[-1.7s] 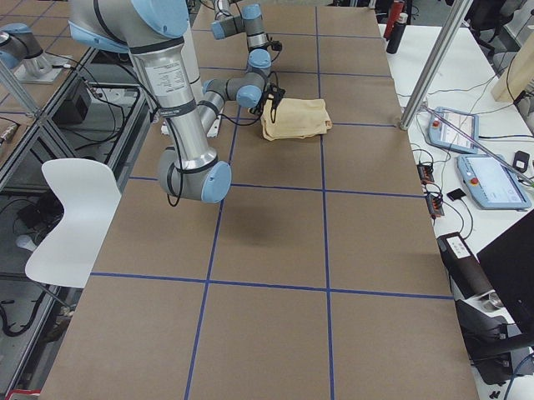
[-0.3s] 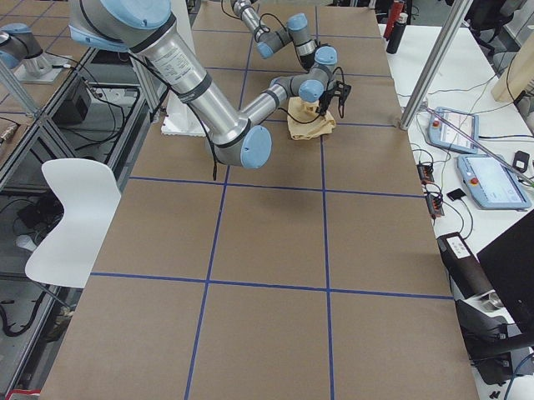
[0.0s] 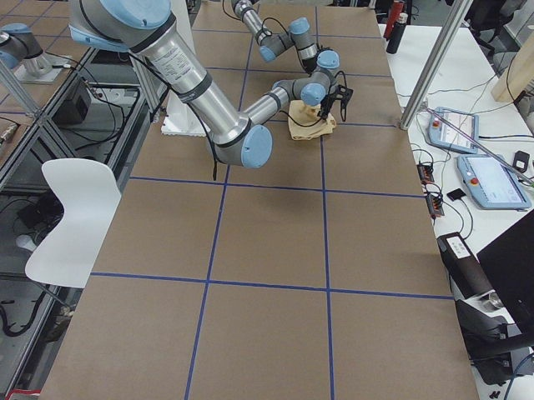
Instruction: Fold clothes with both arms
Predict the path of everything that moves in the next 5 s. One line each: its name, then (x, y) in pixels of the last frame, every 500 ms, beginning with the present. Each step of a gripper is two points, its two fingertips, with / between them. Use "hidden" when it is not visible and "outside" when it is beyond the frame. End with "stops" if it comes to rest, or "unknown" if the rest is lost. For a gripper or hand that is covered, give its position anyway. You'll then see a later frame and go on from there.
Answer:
robot's left gripper: (321, 96)/(321, 96) (323, 95)/(323, 96) (324, 87)/(329, 89) (325, 69)/(332, 72) (330, 56)/(335, 58) (330, 51)/(335, 53) (330, 50)/(335, 52) (330, 49)/(335, 51) (333, 44)/(337, 47) (331, 33)/(332, 38) (331, 22)/(330, 28)
robot's right gripper: (325, 118)/(325, 119) (326, 117)/(326, 118) (335, 105)/(330, 116) (327, 93)/(320, 109) (311, 100)/(309, 114) (306, 106)/(307, 118) (312, 104)/(315, 116) (328, 104)/(332, 115) (340, 94)/(344, 106) (333, 88)/(336, 99) (336, 114)/(340, 127)

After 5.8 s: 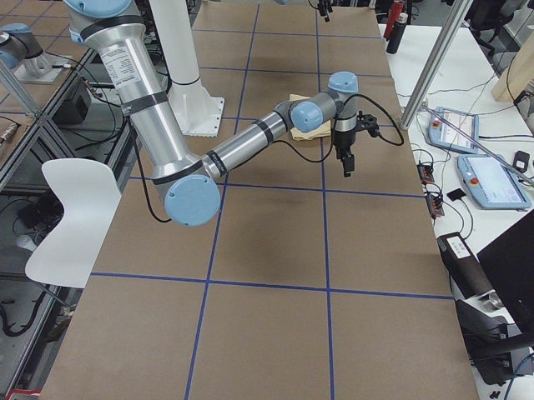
robot's left gripper: (330, 13)/(327, 22) (324, 7)/(319, 18) outside outside outside outside stops
robot's right gripper: (339, 160)/(347, 177) (334, 198)/(337, 217) (320, 217)/(317, 241) (291, 251)/(289, 280) (282, 259)/(280, 290) (284, 257)/(280, 288) (284, 258)/(279, 288) (285, 256)/(281, 286) (292, 249)/(289, 278) (288, 250)/(283, 279) (281, 248)/(273, 276)

